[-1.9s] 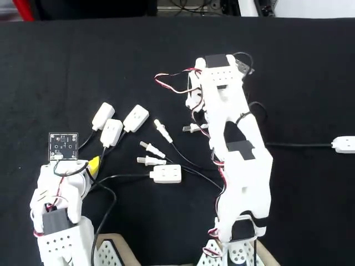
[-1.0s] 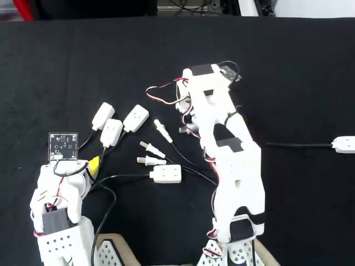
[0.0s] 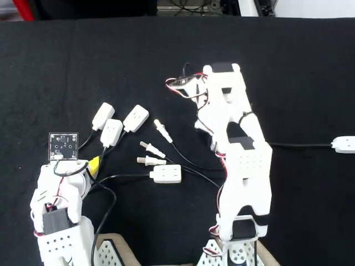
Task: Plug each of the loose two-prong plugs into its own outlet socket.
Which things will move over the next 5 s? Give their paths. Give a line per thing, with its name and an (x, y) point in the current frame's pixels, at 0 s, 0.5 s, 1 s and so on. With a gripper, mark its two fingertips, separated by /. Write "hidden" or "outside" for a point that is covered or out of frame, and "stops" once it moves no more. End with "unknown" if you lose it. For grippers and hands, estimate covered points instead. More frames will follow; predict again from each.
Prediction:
white two-prong plug with black cord: (214, 144) (216, 147) (216, 147) (215, 147) hidden hidden hidden (151, 134) (145, 143) (148, 141) hidden
left gripper: (73, 149)/(99, 156) (74, 149)/(100, 157) (74, 149)/(100, 157) (74, 149)/(100, 157) (74, 149)/(100, 157) (78, 148)/(104, 157) (99, 145)/(125, 153) (119, 141)/(146, 150) (113, 140)/(139, 147) (105, 139)/(134, 142) (83, 138)/(112, 139)
right gripper: (209, 144)/(217, 140) (211, 148)/(217, 142) (211, 148)/(217, 143) (211, 145)/(218, 140) (211, 129)/(217, 124) (179, 123)/(188, 119) (162, 129)/(172, 124) (144, 134)/(156, 129) (139, 143)/(148, 137) (141, 142)/(152, 137) (182, 121)/(192, 118)

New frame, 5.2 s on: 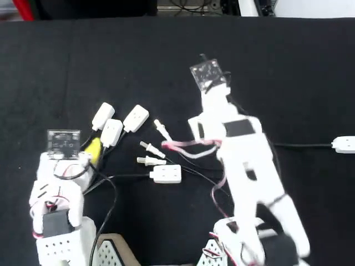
white outlet socket with black cord: (103, 116) (103, 116) (103, 116) (100, 115) (96, 118) hidden hidden hidden hidden hidden hidden
left gripper: (71, 139)/(98, 138) (64, 120)/(93, 123) (82, 115)/(105, 119) (89, 112)/(106, 116) (88, 114)/(103, 118) (90, 128)/(106, 133) (113, 165)/(125, 175) (141, 167)/(152, 179) (170, 143)/(181, 153) (191, 129)/(208, 143) (187, 128)/(210, 149)
right gripper: (207, 109)/(216, 106) (214, 108)/(222, 105) (214, 109)/(222, 107) (214, 109)/(222, 107) (214, 109)/(222, 107) (216, 108)/(224, 106) (228, 105)/(237, 104) (244, 103)/(252, 103) (255, 103)/(263, 103) (264, 103)/(272, 103) (285, 103)/(294, 104)

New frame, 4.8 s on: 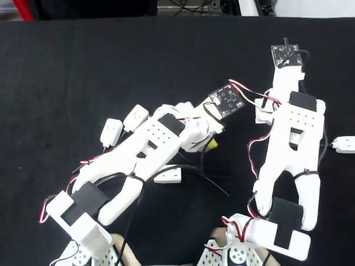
left gripper: (190, 124)/(216, 145) (181, 134)/(201, 156) (173, 129)/(193, 147) (164, 123)/(184, 139) (128, 134)/(149, 147) (83, 152)/(107, 162) (82, 156)/(104, 165) stops
right gripper: (272, 101)/(281, 102) (305, 105)/(313, 108) (301, 104)/(309, 106) (297, 102)/(306, 104) (257, 107)/(265, 106) (206, 115)/(212, 110) (206, 114)/(212, 109) (207, 112)/(214, 107) (212, 109)/(219, 104) (209, 115)/(215, 110) (208, 117)/(215, 111)

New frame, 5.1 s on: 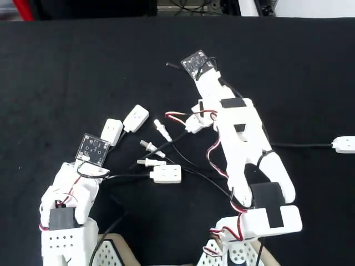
left gripper: (80, 156)/(102, 165) (80, 156)/(102, 165) (80, 155)/(102, 164) (80, 155)/(102, 164) (80, 155)/(102, 164) (80, 155)/(102, 164) (80, 155)/(102, 164) (80, 155)/(102, 163) (87, 152)/(109, 161) (95, 149)/(116, 158) (110, 148)/(126, 158)
right gripper: (208, 117)/(215, 111) (207, 119)/(214, 113) (209, 119)/(215, 113) (210, 119)/(216, 113) (213, 120)/(220, 115) (219, 130)/(226, 125) (218, 128)/(224, 122) (224, 111)/(231, 105) (205, 141)/(210, 135) (185, 166)/(190, 158) (166, 165)/(171, 158)

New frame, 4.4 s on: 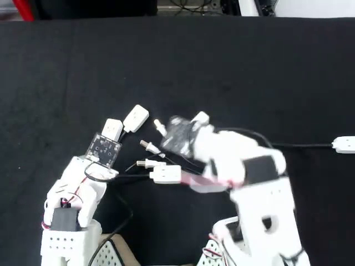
left gripper: (92, 149)/(114, 158) (107, 148)/(124, 158) (123, 148)/(134, 157) (135, 148)/(142, 157) (138, 148)/(145, 156) (142, 144)/(147, 151) (138, 138)/(144, 142) (148, 141)/(159, 144) (179, 130)/(191, 137) (174, 124)/(187, 132) (146, 122)/(157, 128)
right gripper: (189, 166)/(194, 158) (170, 165)/(175, 158) (150, 165)/(155, 157) (134, 163)/(139, 156) (137, 163)/(141, 155) (164, 156)/(169, 149) (218, 132)/(225, 126) (258, 113)/(265, 108) (258, 113)/(265, 108) (252, 112)/(258, 107) (241, 112)/(247, 107)

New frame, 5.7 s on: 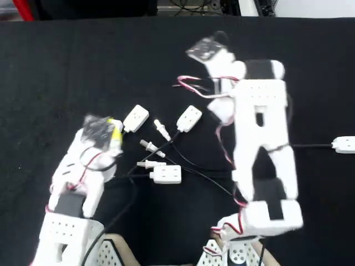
white two-prong plug with black cord: hidden hidden hidden (197, 108) (200, 103) (197, 107) (230, 111) (271, 115) (313, 119) hidden hidden
white outlet socket with black cord: (189, 119) (189, 119) (189, 119) (189, 119) (189, 119) (189, 120) (223, 122) (265, 124) (307, 126) hidden hidden
left gripper: (105, 119)/(116, 122) (86, 132)/(104, 139) (75, 141)/(96, 149) stops
right gripper: (226, 112)/(232, 106) (206, 111)/(212, 104) (194, 110)/(200, 103) (195, 108)/(201, 102) (198, 103)/(204, 96) (195, 107)/(201, 100) (228, 111)/(234, 105) (270, 115)/(277, 109) (312, 118)/(320, 114) (301, 107)/(312, 102) (290, 95)/(304, 90)

